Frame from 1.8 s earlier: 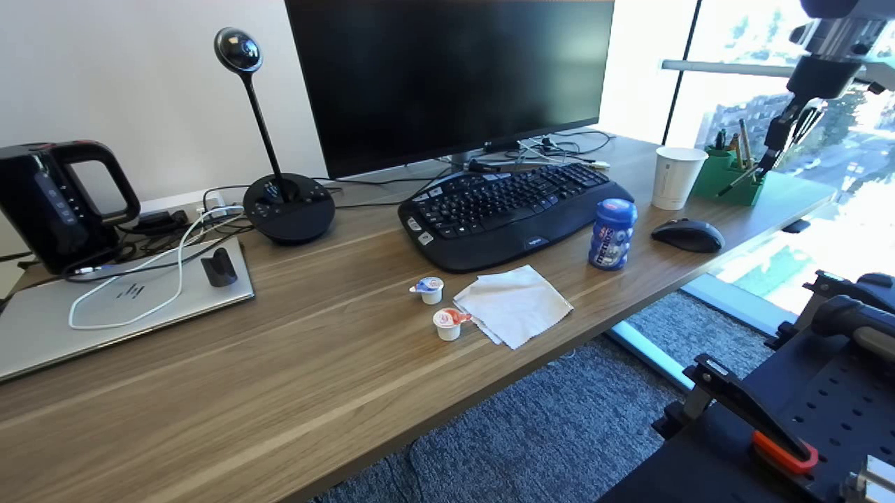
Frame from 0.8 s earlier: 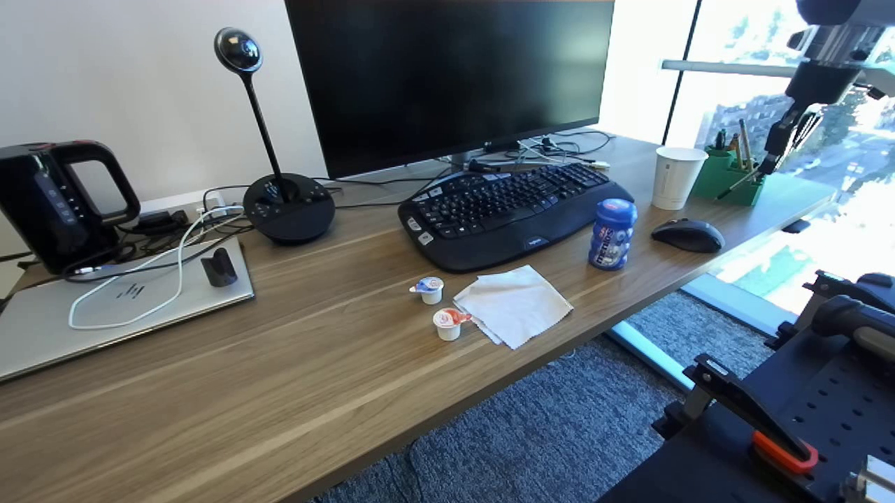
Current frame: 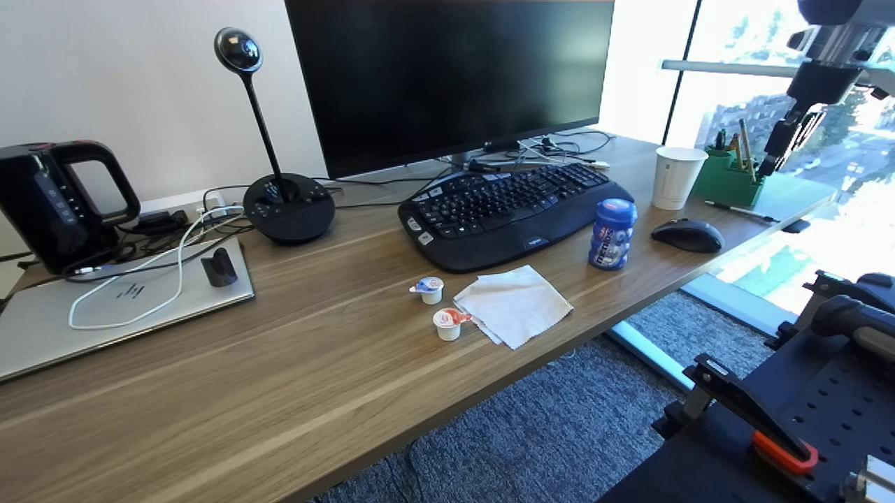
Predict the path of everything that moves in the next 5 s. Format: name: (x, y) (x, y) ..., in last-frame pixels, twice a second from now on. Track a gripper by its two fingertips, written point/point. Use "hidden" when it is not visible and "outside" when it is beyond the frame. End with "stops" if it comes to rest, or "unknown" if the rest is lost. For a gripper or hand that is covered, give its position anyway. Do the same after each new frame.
gripper: (771, 171)/(764, 175) (780, 162)/(763, 173) (808, 150)/(780, 160) (854, 129)/(817, 140) (868, 120)/(827, 129) (860, 120)/(820, 129) (849, 121)/(813, 130) (874, 103)/(847, 108) (880, 100)/(854, 104) (860, 116)/(838, 122) (824, 133)/(799, 144)

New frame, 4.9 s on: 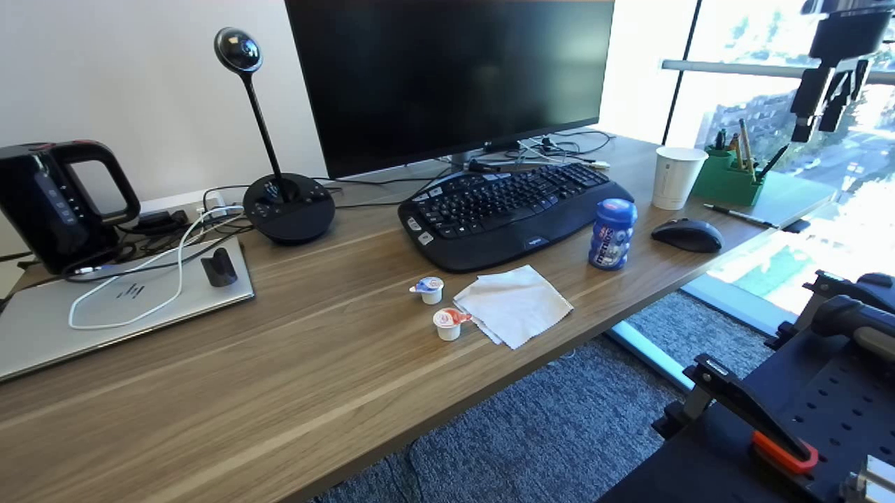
gripper: (827, 132)/(802, 143) (813, 127)/(788, 139) (808, 117)/(785, 130) (810, 109)/(787, 122) (811, 111)/(789, 123) (811, 111)/(789, 123) (811, 111)/(789, 123) (811, 111)/(789, 123) (810, 113)/(788, 124) (796, 113)/(775, 125) (790, 112)/(771, 124)

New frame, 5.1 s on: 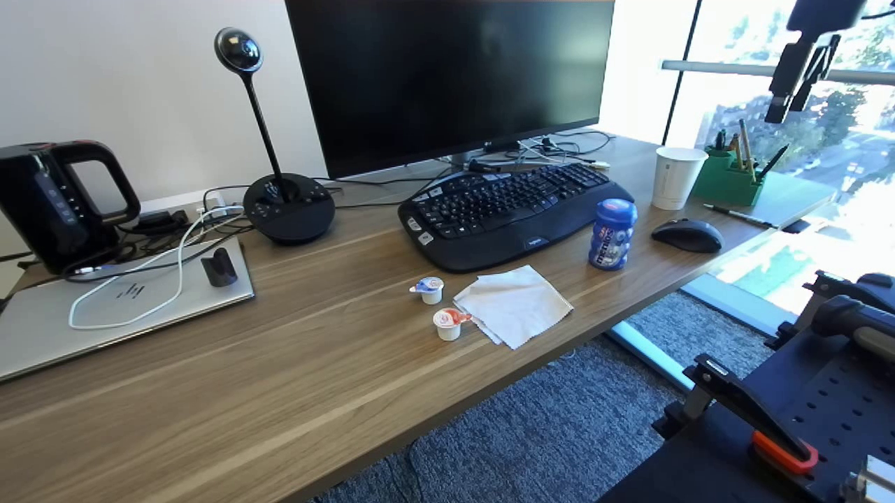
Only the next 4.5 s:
gripper: (794, 112)/(774, 123) (813, 109)/(796, 121) (811, 112)/(805, 125) (819, 127)/(825, 145) (834, 134)/(827, 157) (852, 133)/(825, 158) stops

